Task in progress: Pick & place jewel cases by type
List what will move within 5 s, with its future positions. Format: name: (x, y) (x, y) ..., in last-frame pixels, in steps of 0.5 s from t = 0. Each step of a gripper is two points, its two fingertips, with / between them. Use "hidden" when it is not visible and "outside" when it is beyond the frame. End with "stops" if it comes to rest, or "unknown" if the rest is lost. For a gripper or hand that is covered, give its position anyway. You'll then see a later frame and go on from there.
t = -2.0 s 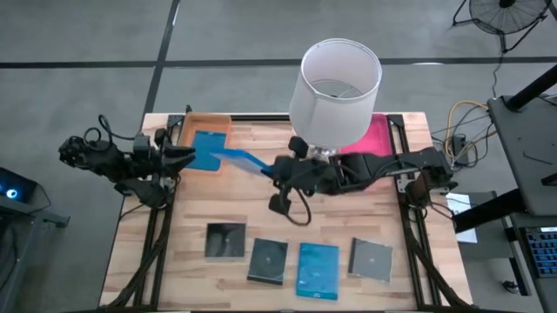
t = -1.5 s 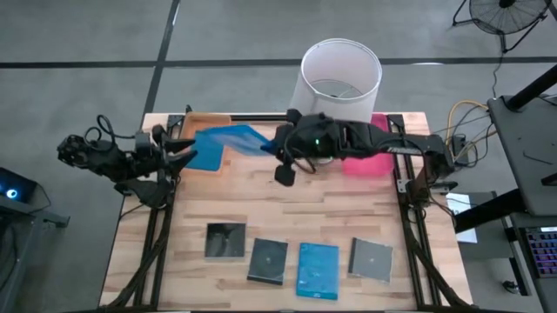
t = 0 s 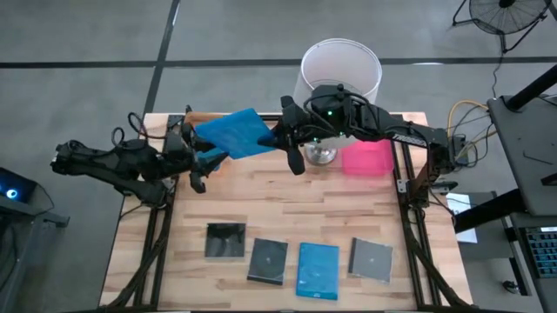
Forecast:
blue plastic disc case: (235, 134) (235, 133) (235, 135) (235, 134) (235, 135) (230, 128) (228, 124) (226, 122) (222, 119) (218, 116) (212, 117)
robot's left gripper: (227, 142)/(230, 152) (223, 139)/(224, 150) (226, 147)/(226, 155) (229, 153)/(229, 154) (230, 153)/(230, 153) (225, 148)/(225, 149) (217, 140)/(217, 141) (219, 144)/(219, 144) (218, 142)/(218, 143) (212, 137)/(212, 138) (197, 127)/(197, 127)
robot's right gripper: (258, 143)/(258, 142) (257, 144)/(257, 143) (257, 145)/(256, 144) (256, 144)/(256, 144) (257, 148)/(256, 143) (268, 140)/(266, 127) (287, 141)/(286, 129) (287, 143)/(285, 130) (286, 143)/(284, 131) (285, 144)/(284, 132) (284, 148)/(282, 138)

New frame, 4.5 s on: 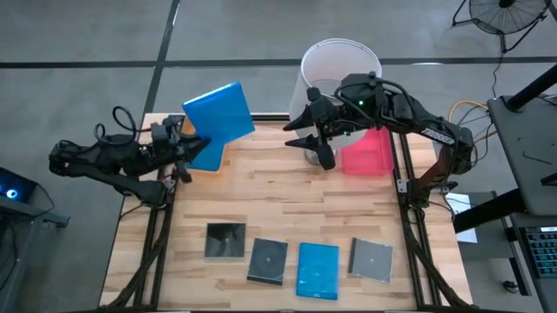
blue plastic disc case: (218, 116) (212, 117) (206, 119) (199, 121) (202, 129) (205, 139) (206, 146) (206, 150) (206, 150) (207, 149) (213, 151)
robot's left gripper: (212, 137)/(212, 138) (197, 127)/(197, 127) (194, 134)/(194, 134) (191, 137)/(192, 138) (190, 140)/(191, 141) (188, 143)/(189, 144) (191, 144)/(192, 145) (198, 144)/(198, 145) (197, 144)/(198, 144) (196, 151)/(197, 152) (206, 147)/(208, 147)

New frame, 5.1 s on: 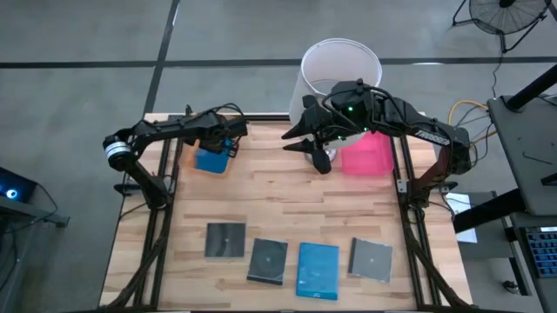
robot's left gripper: (210, 146)/(212, 147) (215, 148)/(217, 149) (216, 159)/(224, 162) (219, 147)/(226, 150) (228, 148)/(228, 148) (236, 164)/(236, 164) (244, 171)/(244, 171) (258, 192)/(258, 192) (270, 214)/(270, 214) stops
robot's right gripper: (284, 149)/(282, 140) (284, 148)/(283, 140) (283, 148)/(282, 139) (283, 147)/(282, 138) (287, 151)/(286, 143) (299, 170)/(298, 165) (307, 192)/(307, 191) (320, 225)/(320, 225) (326, 254)/(326, 254) (324, 261)/(324, 261) (319, 264)/(319, 264)

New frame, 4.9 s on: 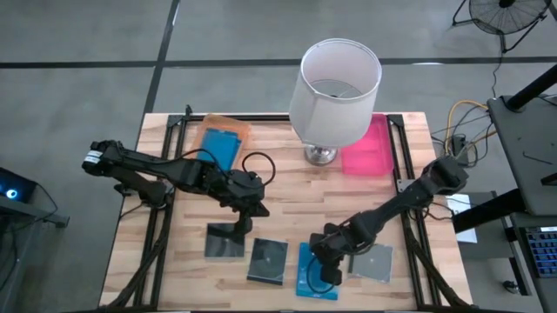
blue plastic disc case: (318, 271) (318, 271) (318, 271) (313, 260) (305, 239) (303, 234) stops
robot's left gripper: (268, 215)/(268, 215) (268, 214)/(268, 214) (269, 214)/(269, 214) (269, 214)/(269, 214) (270, 213)/(270, 213) (266, 211)/(266, 211) (268, 216)/(268, 216) (278, 219)/(278, 219) (276, 224)/(276, 224) (271, 230)/(271, 230) (272, 230)/(272, 230)
robot's right gripper: (321, 264)/(321, 264) (317, 266)/(317, 266) (317, 260)/(317, 260) (312, 249)/(312, 249) (298, 221)/(298, 221) (298, 222)/(298, 222) (313, 243)/(313, 243) (314, 250)/(314, 250) (322, 243)/(322, 243) (328, 232)/(328, 232) (329, 229)/(336, 226)

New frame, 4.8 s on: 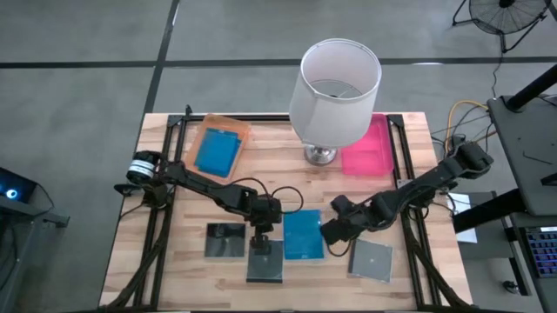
blue plastic disc case: (303, 234) (303, 234) (303, 234) (303, 234) (305, 235) (314, 235) (312, 235) (310, 232) (305, 218) (299, 196) (293, 174)
robot's left gripper: (272, 230)/(272, 230) (273, 229)/(273, 229) (271, 230)/(271, 230) (277, 231)/(277, 231) (285, 234)/(285, 234) (291, 233)/(291, 233) (285, 227)/(285, 227) (278, 213)/(278, 213) (267, 194)/(267, 194) (259, 183)/(259, 183) (259, 181)/(259, 181)
robot's right gripper: (328, 229)/(332, 227) (325, 232)/(336, 228) (321, 233)/(332, 230) (314, 232)/(324, 230) (312, 231)/(323, 229) (311, 231)/(321, 229) (313, 230)/(315, 229) (307, 231)/(308, 231) (307, 218)/(307, 217) (307, 214)/(307, 213) (296, 198)/(296, 197)

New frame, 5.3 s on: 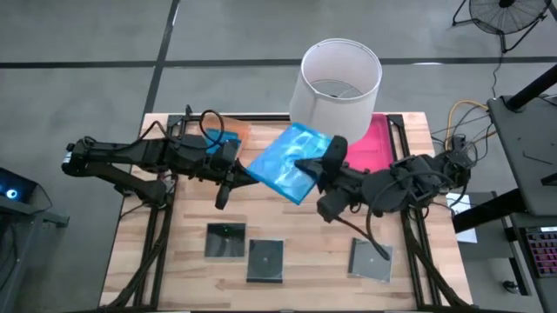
blue plastic disc case: (290, 163) (306, 160) (365, 208) (411, 252) (373, 199) (336, 147) (327, 160) (332, 158) (328, 158) (334, 159) (350, 161)
robot's left gripper: (259, 180)/(259, 180) (260, 179)/(260, 179) (261, 178)/(261, 178) (261, 178)/(261, 178) (261, 173)/(261, 173) (262, 170)/(262, 170) (265, 155)/(265, 155) (256, 143)/(255, 149) (253, 134)/(249, 148) (255, 136)/(251, 150) (256, 135)/(253, 150)
robot's right gripper: (296, 165)/(296, 164) (307, 146)/(307, 146) (342, 194)/(342, 193) (419, 264)/(419, 264) (335, 170)/(335, 170) (331, 138)/(331, 138) (329, 163)/(329, 163) (333, 160)/(333, 159) (330, 162)/(330, 162) (337, 168)/(337, 167) (348, 164)/(348, 164)

